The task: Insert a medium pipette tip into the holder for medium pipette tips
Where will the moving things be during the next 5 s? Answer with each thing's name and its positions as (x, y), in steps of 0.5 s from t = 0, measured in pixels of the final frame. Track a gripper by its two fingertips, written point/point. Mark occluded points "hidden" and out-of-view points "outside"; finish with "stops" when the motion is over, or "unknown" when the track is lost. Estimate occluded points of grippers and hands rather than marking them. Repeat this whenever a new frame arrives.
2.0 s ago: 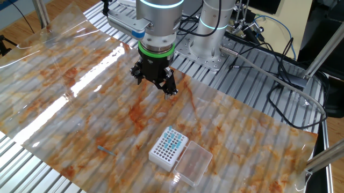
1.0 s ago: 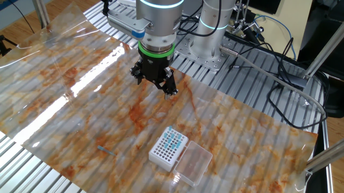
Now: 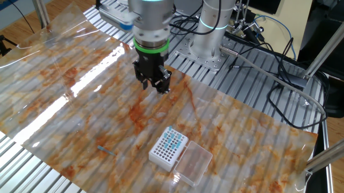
gripper: (162, 97)/(145, 86) (155, 94)/(152, 92) (153, 93)/(153, 93) (154, 93)/(154, 93) (153, 93)/(153, 93) (153, 93)/(153, 93) (153, 93)/(153, 93) (153, 94)/(153, 94) (152, 95)/(152, 95) (148, 100)/(148, 100) (141, 105)/(141, 105)

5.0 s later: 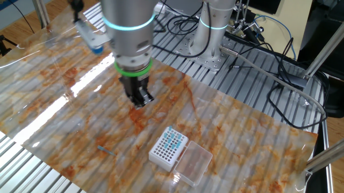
gripper: (135, 109)/(135, 109) (128, 112)/(128, 112) (122, 120)/(122, 120) (120, 125)/(120, 125) (121, 128)/(121, 128) stops

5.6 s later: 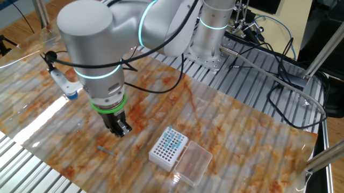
gripper: (119, 136)/(119, 136) (116, 136)/(116, 136) (112, 137)/(112, 137) (110, 136)/(110, 136) (107, 138)/(107, 138) (105, 143)/(106, 139) (105, 144)/(106, 139) (104, 144)/(105, 139) stops

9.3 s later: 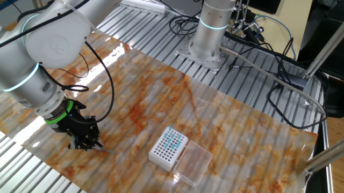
blue pipette tip: (107, 150) (108, 150) (110, 149) (112, 147) (113, 146) (120, 144) (128, 143) (137, 142) (143, 140) (146, 140) (149, 139)
gripper: (100, 149)/(102, 145) (101, 148)/(101, 146) (101, 147)/(101, 145) (101, 146)/(102, 144) (105, 145)/(106, 143) (110, 143)/(111, 142) (119, 141)/(119, 139) (127, 139)/(128, 137) (133, 137)/(134, 136) (139, 136)/(139, 134) (142, 135)/(143, 133)

